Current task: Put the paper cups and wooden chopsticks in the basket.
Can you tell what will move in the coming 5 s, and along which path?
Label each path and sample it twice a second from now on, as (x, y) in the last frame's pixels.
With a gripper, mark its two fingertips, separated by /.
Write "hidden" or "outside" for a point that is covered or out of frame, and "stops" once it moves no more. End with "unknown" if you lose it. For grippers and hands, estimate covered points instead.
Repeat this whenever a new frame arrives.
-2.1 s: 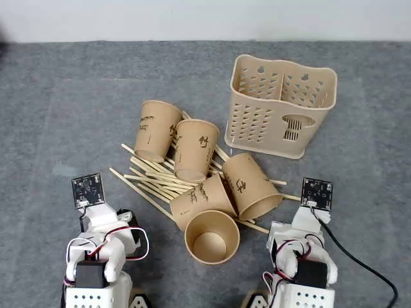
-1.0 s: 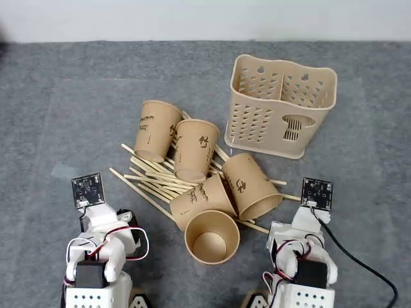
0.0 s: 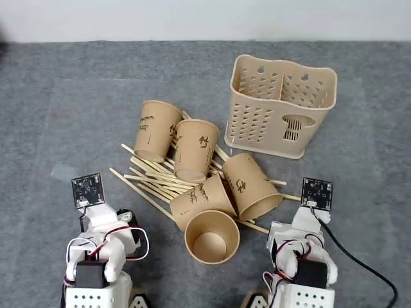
brown paper cup: (251, 186) (251, 186) (251, 186) (251, 186) (250, 181) (265, 156) (291, 116) (300, 94) (301, 95) (304, 96) (305, 96)
brown paper cup: (202, 203) (202, 203) (202, 203) (202, 203) (195, 205) (190, 207) stops
right gripper: (289, 226)/(294, 227) (296, 215)/(301, 216) (280, 207)/(289, 205) (266, 202)/(286, 195) (268, 192)/(281, 187) (288, 173)/(294, 171) (317, 140)/(324, 138) (325, 107)/(331, 107) (321, 101)/(330, 104) (317, 98)/(332, 103) (282, 135)/(300, 136)

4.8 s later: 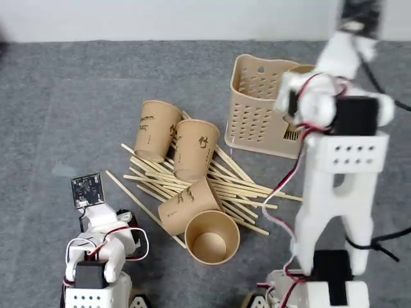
brown paper cup: (212, 237) (212, 237) (212, 237) (212, 237) (205, 215) (253, 130) (304, 72) (317, 65) (315, 75) (308, 90) (308, 90)
brown paper cup: (190, 207) (190, 207) (190, 207) (190, 207) (186, 198) (191, 203) (225, 243) (233, 270) (236, 281) (235, 282) (230, 282)
brown paper cup: (195, 150) (195, 150) (195, 150) (195, 150) (192, 146) (186, 141) stops
right gripper: (301, 110)/(319, 114) (254, 173)/(272, 169) (226, 217)/(244, 207) (227, 232)/(244, 221) (224, 205)/(229, 202) (280, 119)/(286, 117) (323, 85)/(329, 85) (334, 80)/(340, 81) (330, 87)/(338, 89) (314, 101)/(332, 102) (271, 134)/(289, 128)

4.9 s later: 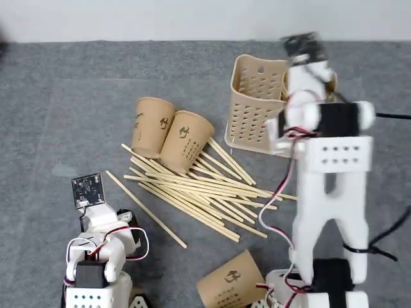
brown paper cup: (231, 282) (223, 281) (223, 281) (222, 281) (222, 281) (221, 282) (220, 282) (220, 282) (219, 283) (217, 286) (217, 286)
brown paper cup: (186, 141) (186, 141) (186, 141) (186, 140) (183, 153) (178, 184) (173, 199) (171, 198) (167, 201) (160, 205) (159, 209)
brown paper cup: (153, 127) (153, 127) (153, 127) (153, 127) (145, 123) (120, 114) (99, 107) (93, 107) (100, 108) (113, 111) (128, 116)
pile of wooden chopsticks: (198, 184) (198, 184) (198, 184) (198, 184) (197, 187) (193, 195) (191, 201) stops
right gripper: (286, 132)/(304, 127) (212, 142)/(229, 133) (201, 132)/(217, 122) (197, 126)/(209, 119) (200, 138)/(207, 134) (195, 159)/(203, 153) (199, 169)/(210, 159) (208, 178)/(218, 164) (192, 196)/(199, 179) (177, 204)/(181, 190) (165, 199)/(167, 193)

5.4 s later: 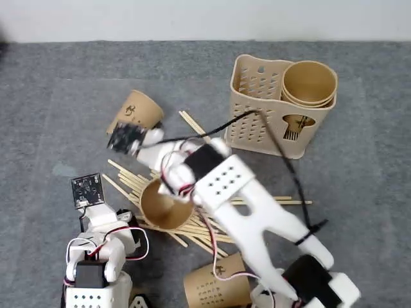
brown paper cup: (166, 204) (215, 142) (285, 97) (312, 82) (313, 80) (311, 83) (309, 85) stops
right gripper: (172, 191)/(175, 185) (230, 130)/(234, 126) (304, 90)/(309, 86) (331, 82)/(336, 80) (308, 93)/(315, 89) (269, 111)/(279, 104) (229, 130)/(243, 120) (230, 176)/(243, 165) (238, 222)/(250, 208) (241, 251)/(249, 233) (232, 267)/(234, 247)

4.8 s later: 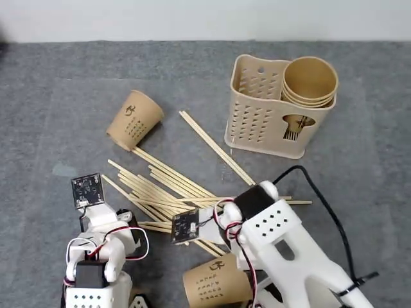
brown paper cup: (218, 280) (202, 286) (186, 294) (173, 303) hidden hidden (183, 306) (194, 259) (219, 196) (285, 117) (311, 83)
right gripper: (240, 266)/(244, 246) (221, 272)/(221, 253) (202, 284)/(200, 266) (187, 298)/(183, 280) (180, 307)/(176, 295) (170, 307)/(167, 300) (179, 299)/(178, 293) (199, 252)/(201, 247) (230, 193)/(234, 188) (296, 116)/(301, 112) (322, 83)/(330, 77)

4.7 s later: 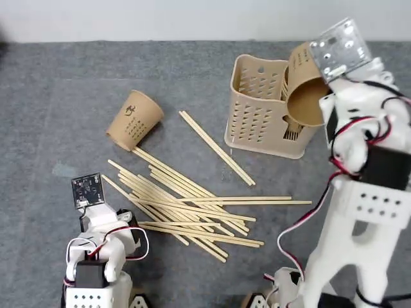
brown paper cup: (312, 86) (311, 81) (310, 77) hidden (311, 79) stops
brown paper cup: (135, 120) (135, 120) (135, 120) (135, 120) (135, 120) (135, 120) (135, 120) (135, 120) (134, 120) (130, 122) (116, 128)
right gripper: (323, 86)/(328, 81) (321, 82)/(331, 74) (312, 79)/(326, 69) (264, 87)/(279, 78) (198, 110)/(213, 101) (178, 122)/(191, 114) (163, 135)/(174, 125) (147, 143)/(156, 132) (149, 128)/(160, 116) (150, 119)/(161, 107) (130, 132)/(136, 126)

